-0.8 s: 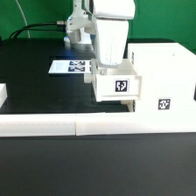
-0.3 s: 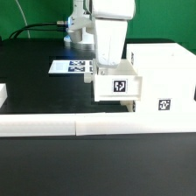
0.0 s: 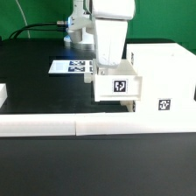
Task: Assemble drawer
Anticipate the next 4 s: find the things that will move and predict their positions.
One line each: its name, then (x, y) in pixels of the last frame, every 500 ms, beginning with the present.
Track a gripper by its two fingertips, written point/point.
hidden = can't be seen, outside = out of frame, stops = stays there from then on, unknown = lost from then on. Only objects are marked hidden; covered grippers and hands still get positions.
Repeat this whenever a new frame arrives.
white drawer with knob: (115, 80) (126, 80) (129, 80) (129, 80) (129, 80) (129, 80) (129, 80) (137, 80) (151, 80)
gripper: (102, 76)/(102, 75) (110, 76)/(109, 75) (113, 76)/(112, 73) (115, 65)/(111, 55) (92, 61)/(89, 51) (81, 63)/(77, 53) (80, 76)/(77, 64) (99, 85)/(97, 72) (117, 85)/(115, 71)

